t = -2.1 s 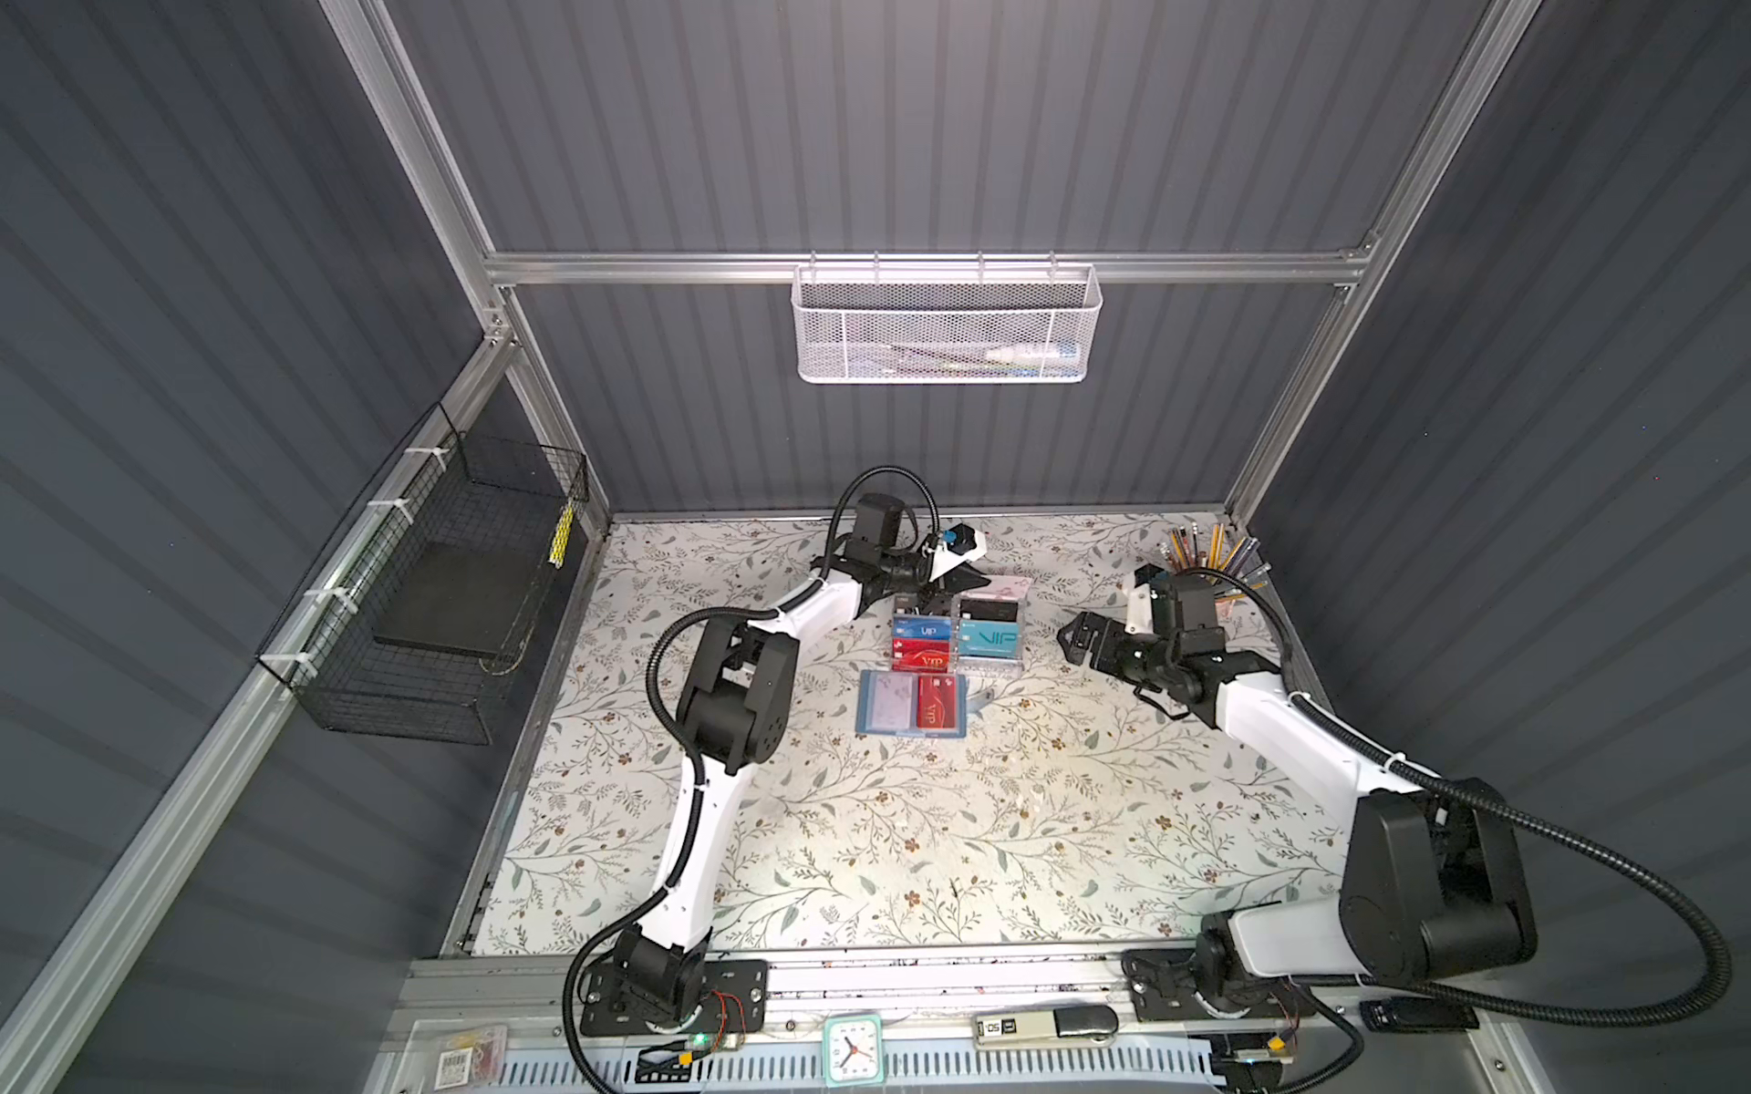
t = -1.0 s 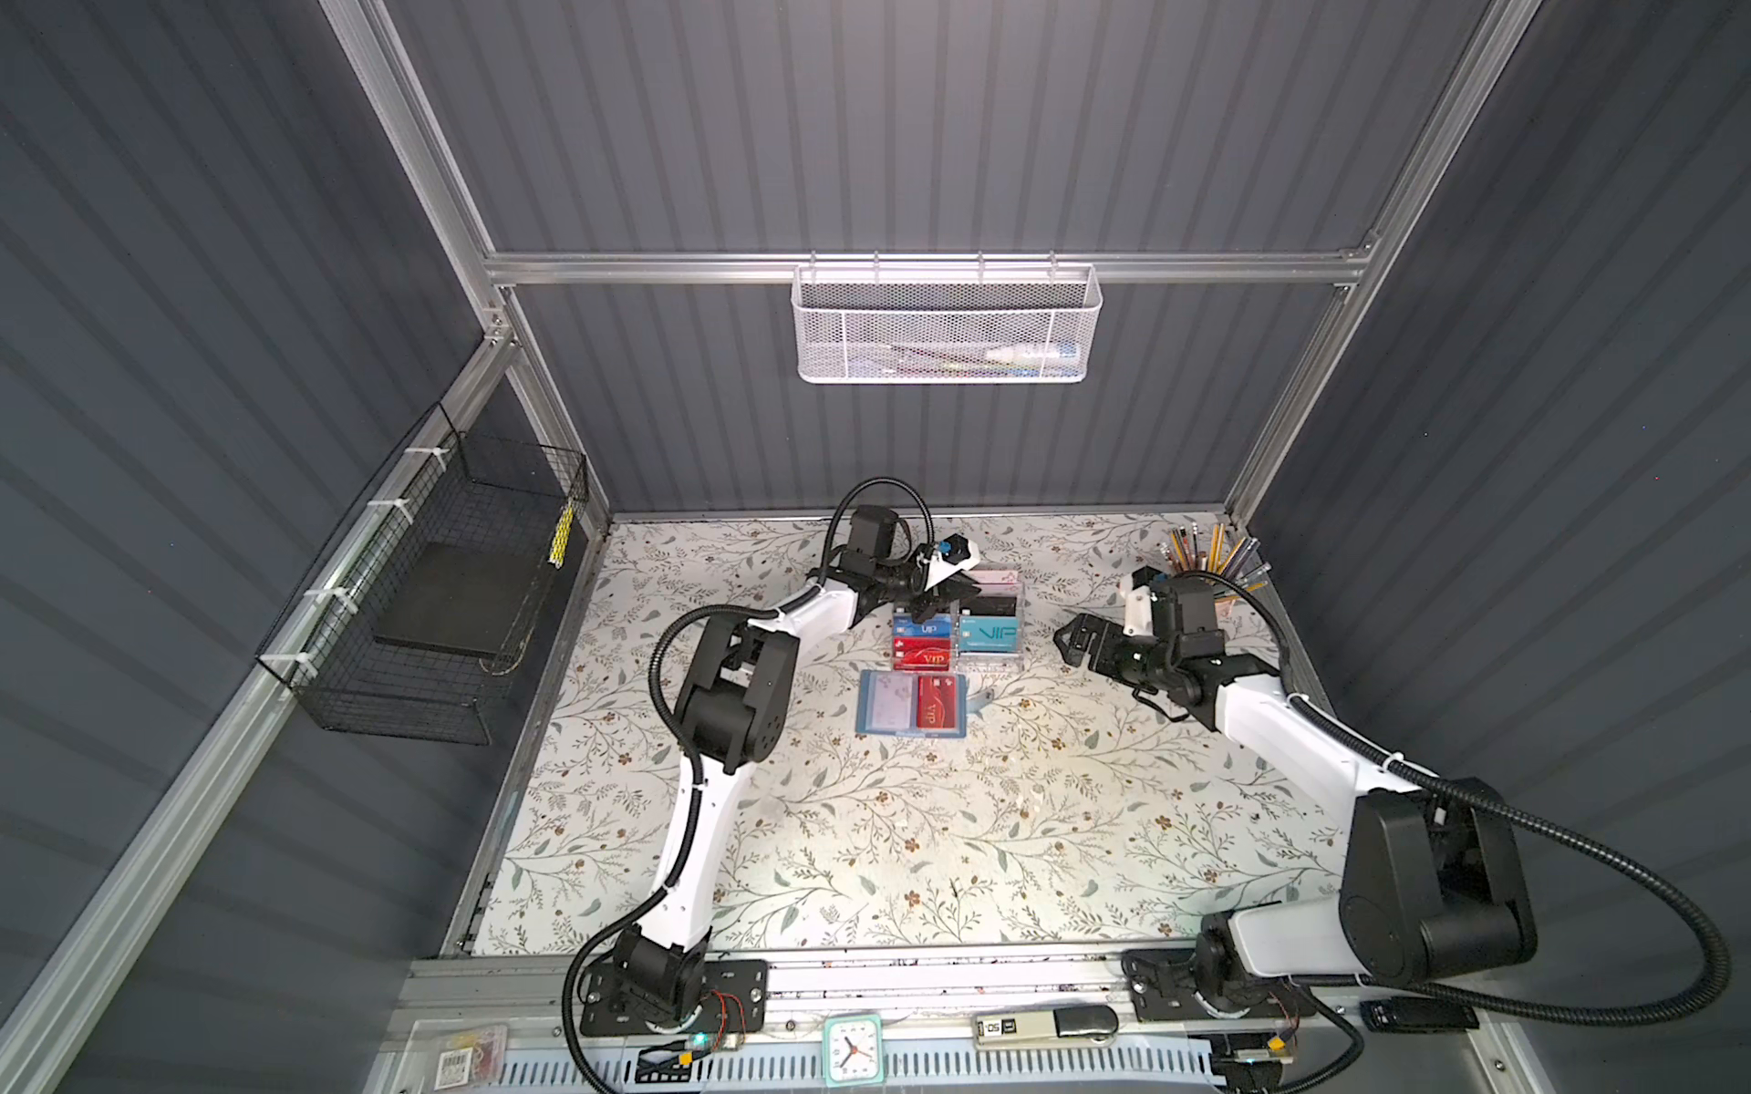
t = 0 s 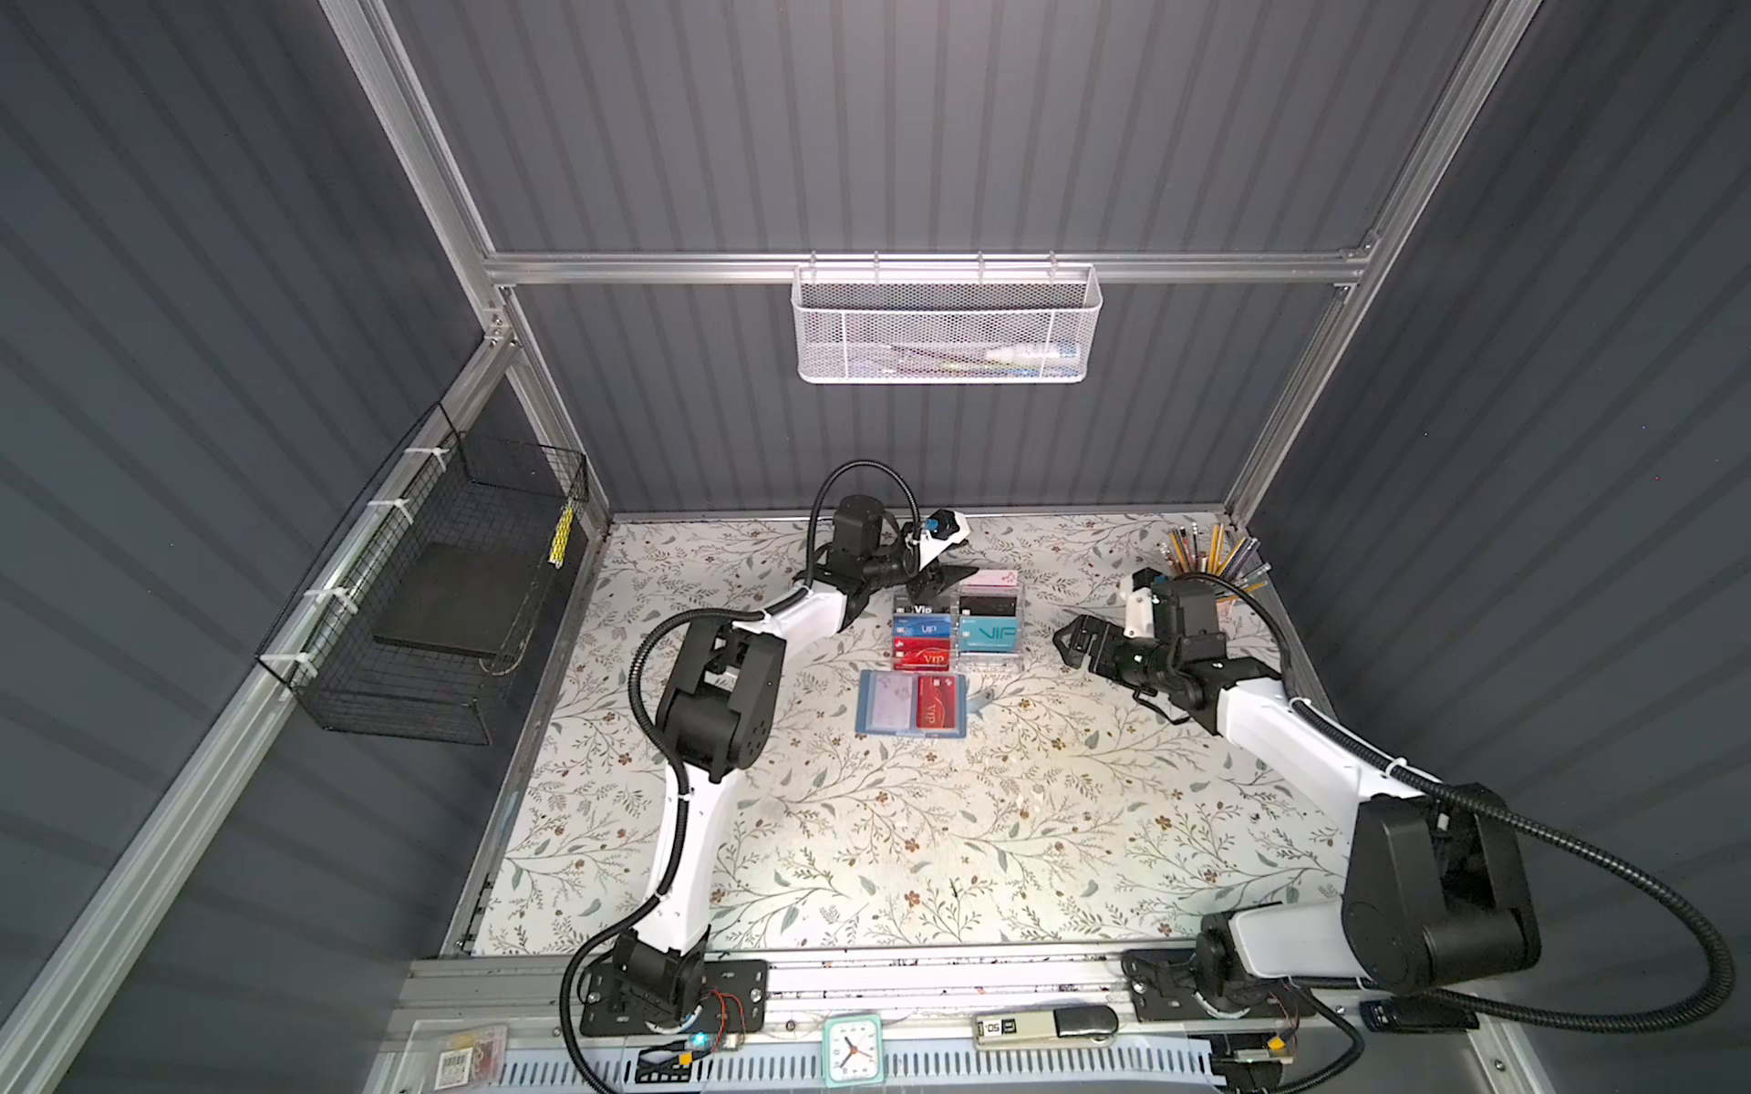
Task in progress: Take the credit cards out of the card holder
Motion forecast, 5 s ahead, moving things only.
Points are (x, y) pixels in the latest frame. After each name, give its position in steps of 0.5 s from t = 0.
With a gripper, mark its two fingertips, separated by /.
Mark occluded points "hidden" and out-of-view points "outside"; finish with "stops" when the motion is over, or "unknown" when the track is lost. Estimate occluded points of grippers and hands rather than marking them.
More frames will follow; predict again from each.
robot's left gripper: (963, 541)/(973, 567) (908, 489)/(950, 535) (864, 561)/(915, 587) (896, 591)/(945, 620) (916, 614)/(964, 645) (928, 625)/(976, 660) (913, 659)/(962, 691) (903, 667)/(954, 696) (879, 646)/(936, 676) (855, 623)/(916, 652) (845, 681)/(907, 695)
robot's right gripper: (1058, 632)/(1109, 649) (1018, 596)/(1073, 604) (1003, 597)/(1060, 599) (995, 585)/(1052, 587) (992, 576)/(1048, 579) (1008, 602)/(1068, 602) (1004, 671)/(1063, 667) (996, 646)/(1055, 642) (993, 637)/(1052, 634) (999, 647)/(1059, 647) (961, 693)/(1013, 697)

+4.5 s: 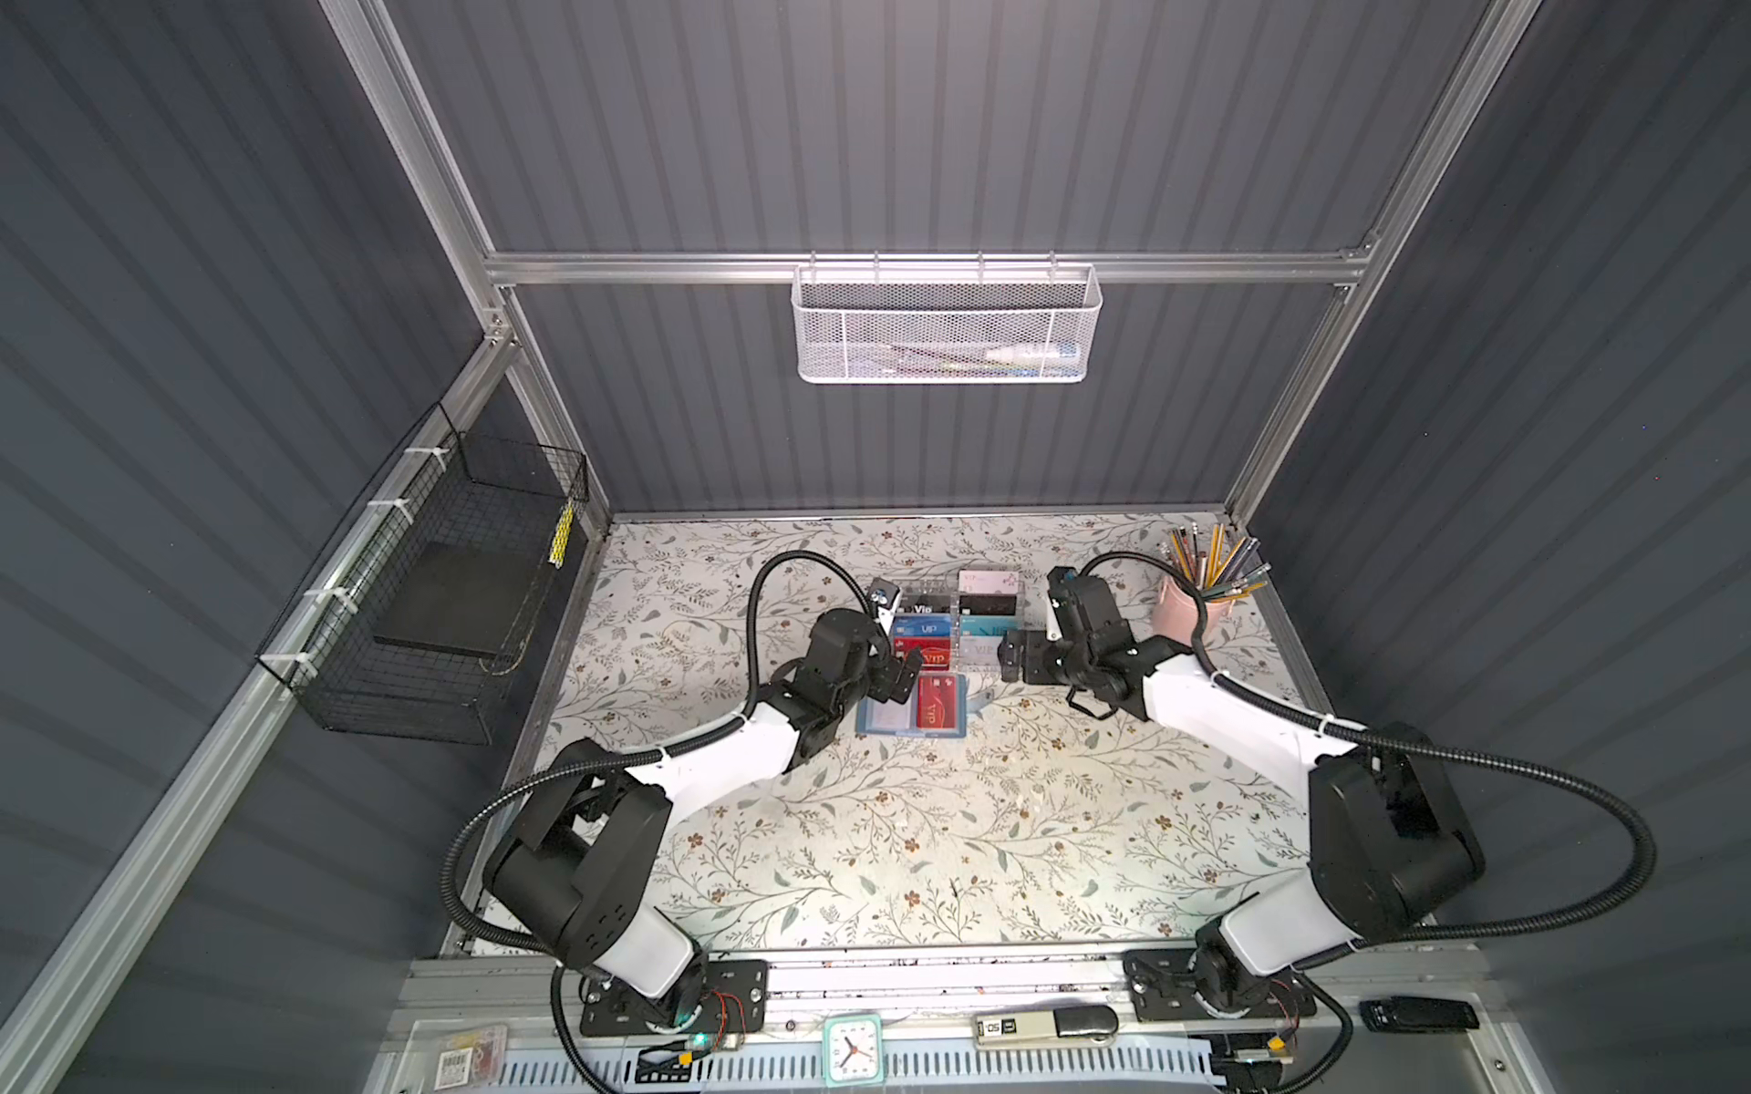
robot's left gripper: (855, 623)/(916, 652) (845, 681)/(907, 695) (841, 699)/(903, 701) (840, 710)/(900, 708) (845, 720)/(904, 716) (852, 726)/(909, 721) (852, 723)/(909, 717) (847, 722)/(903, 716) (844, 738)/(896, 727) (869, 735)/(915, 722) (877, 722)/(915, 702)
robot's right gripper: (999, 647)/(1059, 647) (961, 693)/(1013, 697) (944, 697)/(975, 698) (956, 708)/(960, 708) (973, 719)/(975, 719) (984, 726)/(1011, 724) (940, 677)/(981, 676) (937, 688)/(973, 687) (914, 695)/(947, 691) (924, 699)/(957, 695) (937, 717)/(956, 715)

